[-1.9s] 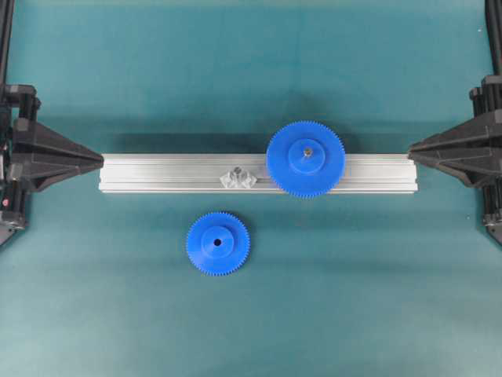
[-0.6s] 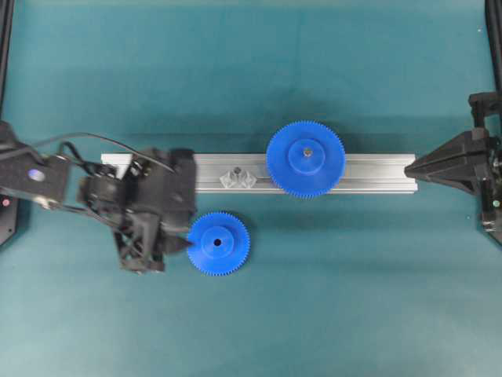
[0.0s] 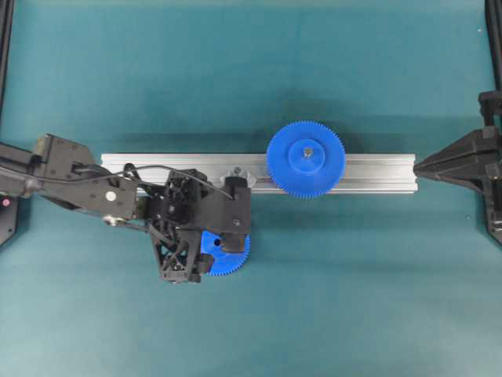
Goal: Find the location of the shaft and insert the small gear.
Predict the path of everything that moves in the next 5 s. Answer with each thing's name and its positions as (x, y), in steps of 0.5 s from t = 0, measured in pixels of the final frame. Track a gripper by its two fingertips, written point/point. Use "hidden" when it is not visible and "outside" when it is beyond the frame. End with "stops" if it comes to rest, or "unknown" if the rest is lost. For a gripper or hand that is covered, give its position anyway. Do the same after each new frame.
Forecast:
small blue gear: (218, 243) (218, 243) (218, 243) (216, 242) (223, 211) (232, 184) (234, 178) (240, 172) stops
robot's left gripper: (231, 219)/(225, 270) (237, 222)/(231, 272) (236, 224)/(231, 272) (234, 232)/(230, 267) (238, 193)/(234, 232) (244, 159)/(241, 198) (248, 155)/(246, 193) (256, 151)/(253, 189) (255, 146)/(252, 183) (254, 145)/(252, 182) (254, 139)/(252, 187)
robot's right gripper: (418, 166)/(418, 165) (421, 168)/(421, 167) (421, 168)/(421, 167) (422, 168)/(421, 167) (423, 167)/(423, 166) (424, 162)/(424, 161) (427, 158)/(427, 157) stops

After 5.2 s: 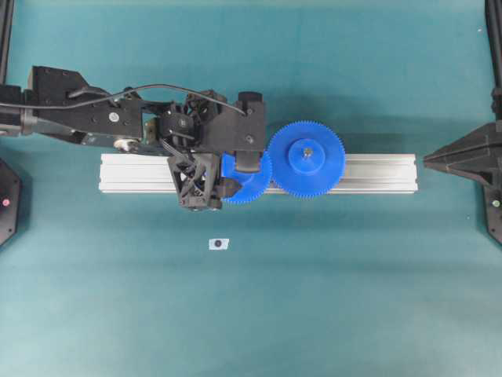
robot's left gripper: (254, 139)/(252, 187) (253, 132)/(251, 182) (254, 149)/(254, 197) (254, 151)/(255, 198) (254, 147)/(255, 195) (230, 143)/(234, 191) (234, 159)/(238, 204) (244, 193)/(250, 238) (222, 170)/(224, 220) (164, 150)/(159, 206) (148, 148)/(142, 204)

